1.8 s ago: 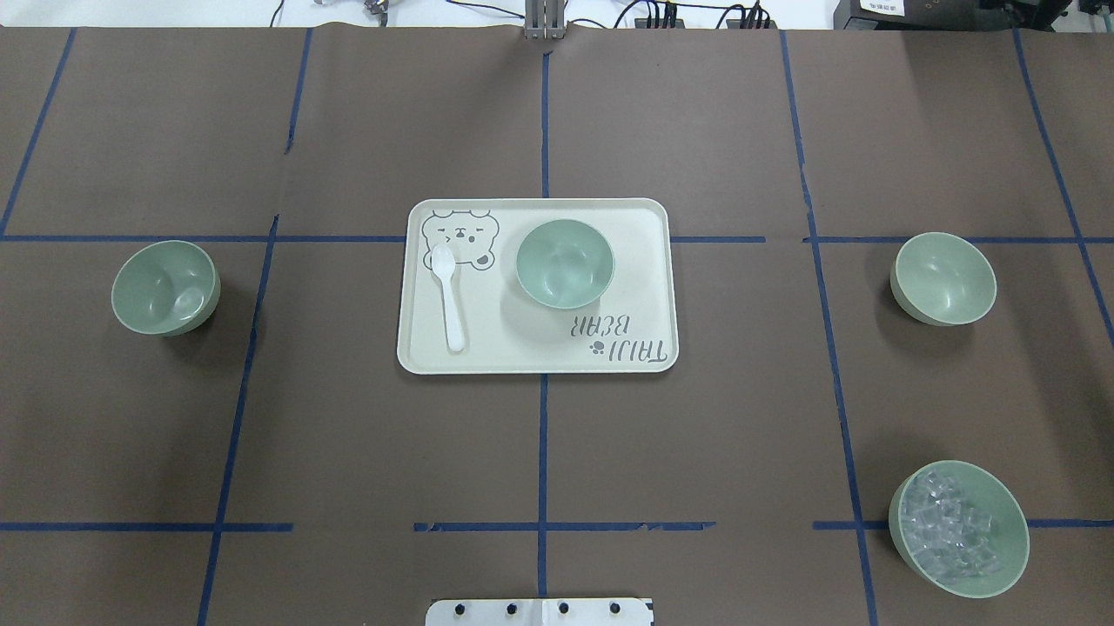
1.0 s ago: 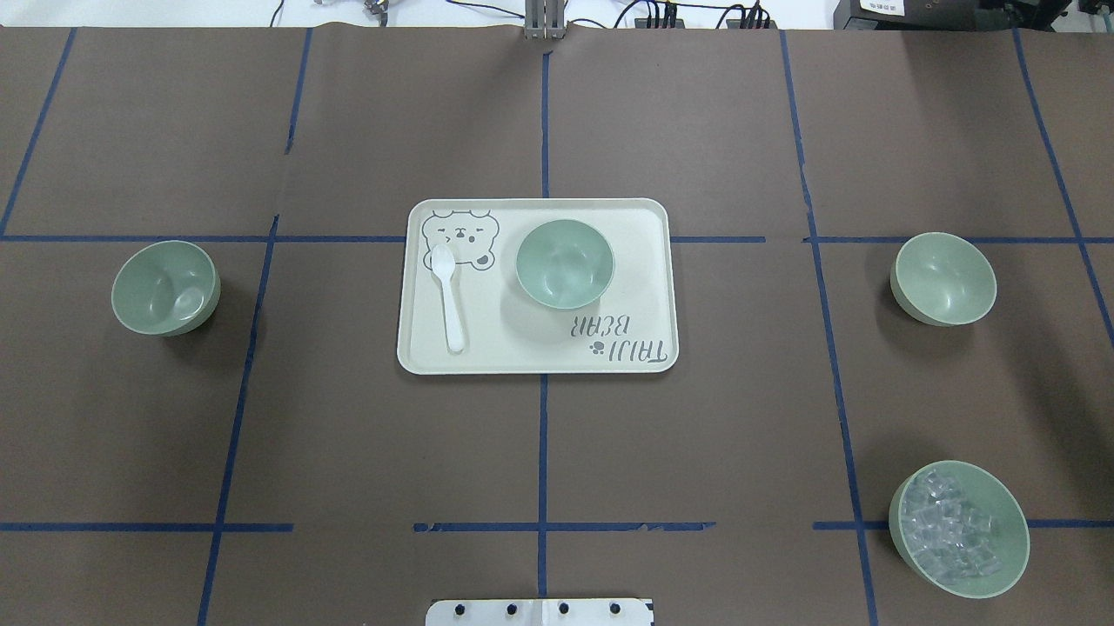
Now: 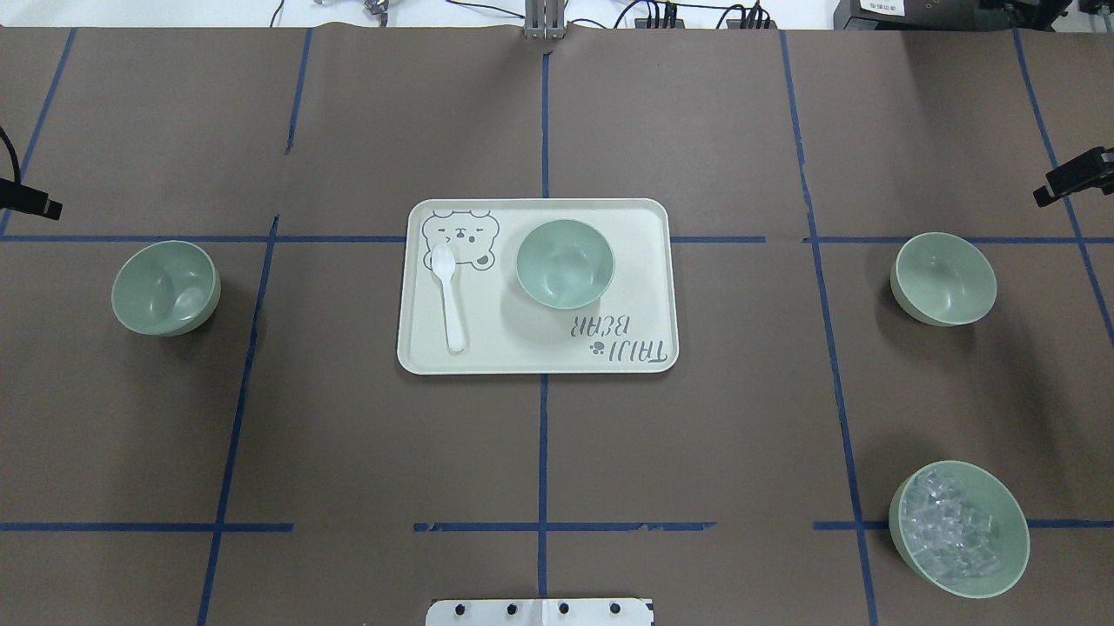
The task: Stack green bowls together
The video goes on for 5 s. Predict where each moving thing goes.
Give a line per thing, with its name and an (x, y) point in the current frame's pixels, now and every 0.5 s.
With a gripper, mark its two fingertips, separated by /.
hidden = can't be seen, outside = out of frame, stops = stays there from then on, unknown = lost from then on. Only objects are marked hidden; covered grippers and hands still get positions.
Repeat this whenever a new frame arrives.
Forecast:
green bowl: (165, 289) (165, 289) (179, 275) (231, 229) (317, 198) (449, 224) (572, 248) (563, 246) (559, 246) (560, 250) (560, 255)
robot's left gripper: outside/(59, 211) (88, 254)/(146, 255) (133, 267)/(148, 267) (160, 245)/(163, 245) (300, 172)/(302, 171) (486, 215)/(489, 214) (524, 255)/(527, 255) (516, 253)/(519, 253) stops

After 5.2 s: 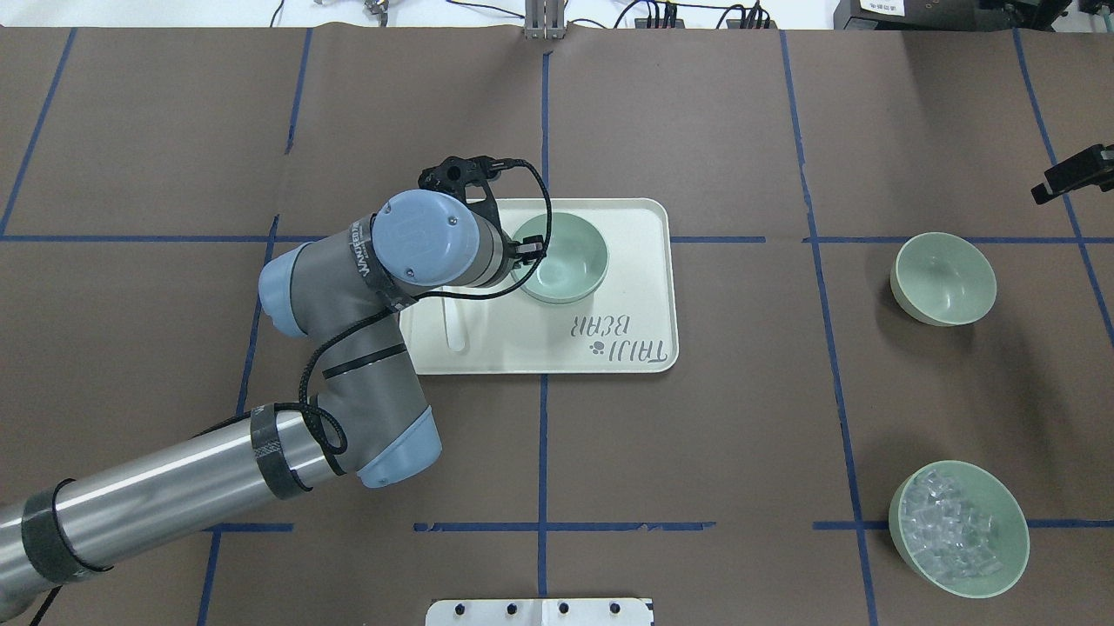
green bowl: (943, 278) (943, 278) (943, 278) (943, 278) (943, 278) (926, 270) (890, 253) (737, 225) (647, 223) (609, 237) (571, 251)
robot's left gripper: (500, 258)/(515, 255) (354, 188)/(418, 188) (14, 107)/(78, 136) outside outside outside outside outside outside stops
robot's right gripper: (1039, 196)/(1100, 183) (1010, 201)/(1072, 193) (985, 220)/(1050, 211) (975, 233)/(1036, 222) (966, 251)/(1015, 241) (958, 265)/(983, 259) (942, 250)/(945, 249) (807, 206)/(810, 205) (638, 220)/(641, 220) (611, 236)/(614, 236) (603, 252)/(606, 252)

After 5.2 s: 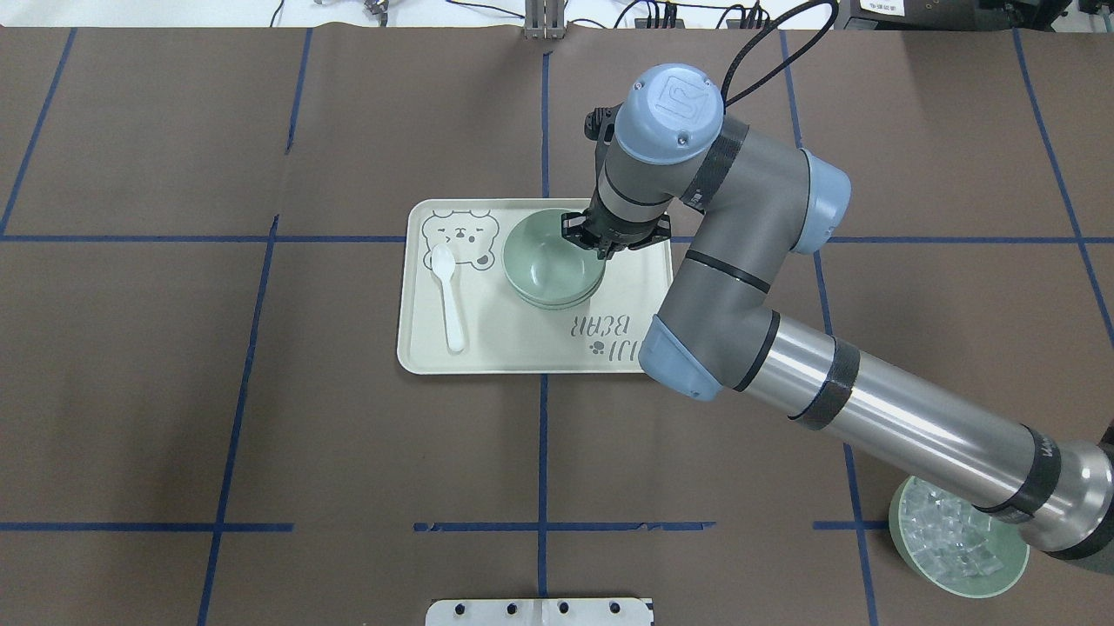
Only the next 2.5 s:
robot's right gripper: (604, 252)/(607, 252) (595, 251)/(620, 252) (616, 204)/(680, 206) (822, 116)/(886, 104) (1103, 149)/outside outside

